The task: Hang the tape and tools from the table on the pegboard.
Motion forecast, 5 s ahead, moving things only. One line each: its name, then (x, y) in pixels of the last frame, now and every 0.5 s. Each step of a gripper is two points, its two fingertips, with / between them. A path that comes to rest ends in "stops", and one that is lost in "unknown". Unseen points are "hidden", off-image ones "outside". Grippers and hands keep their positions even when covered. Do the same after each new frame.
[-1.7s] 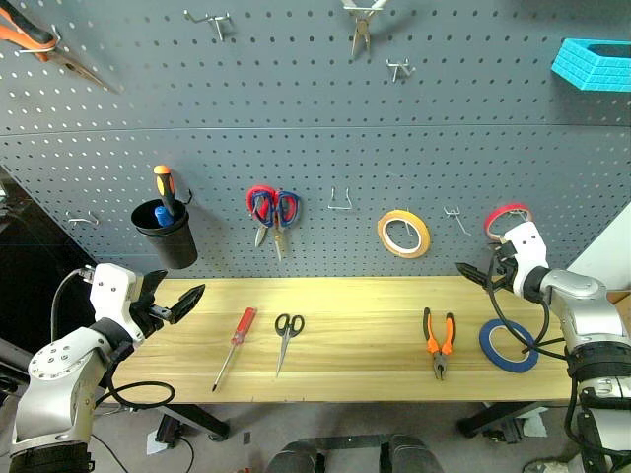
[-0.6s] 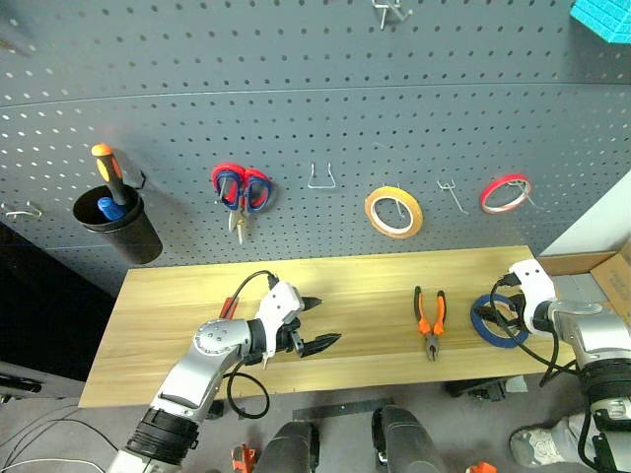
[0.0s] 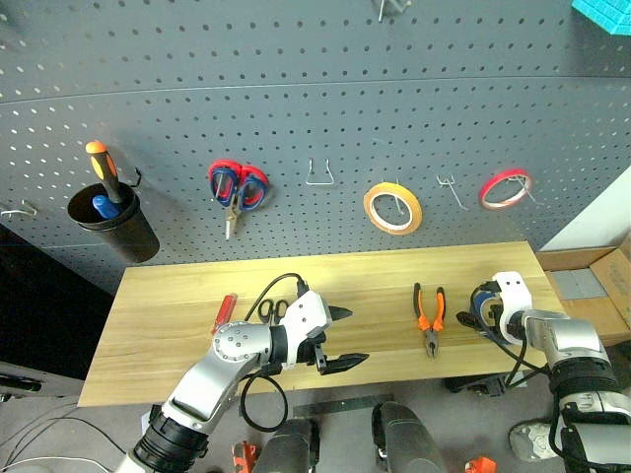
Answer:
blue tape roll: (499, 315) (500, 291) (495, 253) (463, 186) (436, 196) (434, 200) (442, 204) (444, 200) (440, 198) (441, 197) (448, 198)
orange and black pliers: (430, 319) (429, 318) (426, 315) (413, 309) (416, 313) (421, 316) (424, 315) (427, 313) (425, 313) (414, 307) (354, 202)
black-handled scissors: (271, 327) (271, 327) (268, 328) (259, 333) (263, 333) (267, 330) (270, 328) (271, 324) stops
red-handled screwdriver: (216, 333) hidden hidden (200, 344) hidden hidden (215, 334) (215, 330) (213, 331) (213, 330) hidden
left gripper: (353, 312)/(370, 355) (360, 269)/(380, 310) (362, 229)/(385, 269) (345, 212)/(372, 247) (330, 216)/(360, 251) (320, 234)/(350, 269) (311, 269)/(336, 303) (303, 301)/(326, 335) (306, 301)/(329, 337) (303, 277)/(331, 309) (267, 242)/(306, 267)
right gripper: (456, 316)/(486, 290) (467, 302)/(488, 286) (469, 274)/(482, 267) (433, 210)/(448, 201) (409, 214)/(425, 205) (401, 246)/(424, 231) (406, 306)/(434, 287) (412, 324)/(441, 311) (415, 320)/(433, 315) (405, 314)/(420, 309) (343, 219)/(361, 217)

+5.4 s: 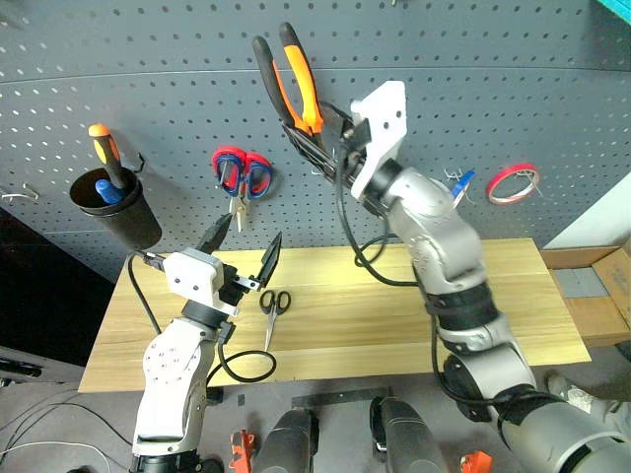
orange and black pliers: (297, 99) (300, 101) (333, 144) (333, 143) (333, 143) (322, 143) (322, 144) (321, 146) (325, 144) (336, 143) (335, 143)
black-handled scissors: (273, 316) (273, 315) (276, 314) (276, 315) (277, 314) (271, 318) (272, 318) (269, 318) (260, 291) (251, 234) (238, 209)
left gripper: (232, 213)/(281, 232) (230, 218)/(279, 235) (229, 218)/(279, 236) (238, 241)/(283, 256) (249, 270)/(288, 284) (250, 313)/(293, 315) (255, 322)/(286, 325) (261, 323)/(272, 324) (253, 297)/(262, 299) (244, 242)/(253, 245) (231, 218)/(240, 221)
right gripper: (284, 125)/(305, 126) (287, 125)/(309, 129) (318, 160)/(342, 162) (328, 202)/(365, 189) (341, 255)/(390, 225) (335, 332)/(355, 293) (338, 340)/(358, 301) (338, 336)/(357, 297) (330, 313)/(349, 270) (313, 275)/(333, 225) (307, 269)/(327, 219)

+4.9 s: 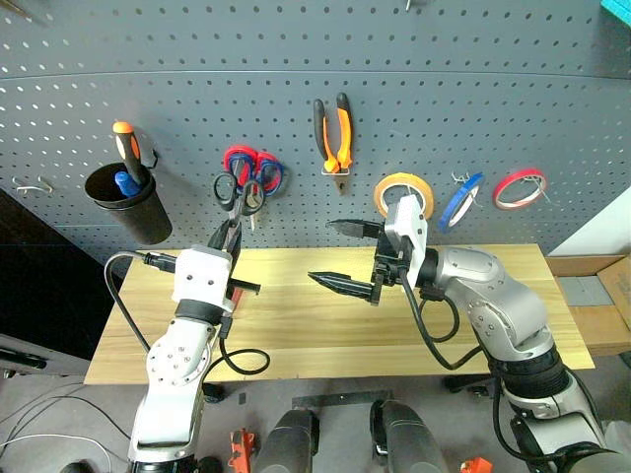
blue tape roll: (460, 202) (459, 202) (457, 202) (450, 201) (447, 201) (446, 201) (450, 202) stops
orange and black pliers: (335, 143) (334, 143) (333, 144) (324, 145) (322, 146) (321, 146) (327, 146) (335, 147) stops
black-handled scissors: (238, 209) (238, 208) (244, 197) (235, 195) (233, 194) (234, 193) (238, 191) (247, 191) stops
red-handled screwdriver: (224, 321) (224, 321) (223, 322) (218, 325) (216, 326) (213, 326) (191, 271) (120, 140) (63, 82) (88, 123) (113, 165)
left gripper: (231, 219)/(240, 222) (232, 217)/(241, 220) (240, 206)/(248, 208) (213, 238)/(245, 240) (196, 290)/(239, 292) (203, 310)/(233, 311) (185, 256)/(201, 256) (97, 113)/(126, 113) (34, 52)/(73, 52) (78, 126)/(119, 130) (122, 201)/(164, 207)
right gripper: (308, 274)/(326, 224) (307, 248)/(330, 199) (304, 241)/(329, 190) (304, 248)/(329, 195) (305, 272)/(328, 218) (304, 283)/(323, 230) (300, 282)/(316, 227) (287, 274)/(302, 217) (284, 265)/(302, 208) (302, 265)/(320, 212) (320, 264)/(339, 216)

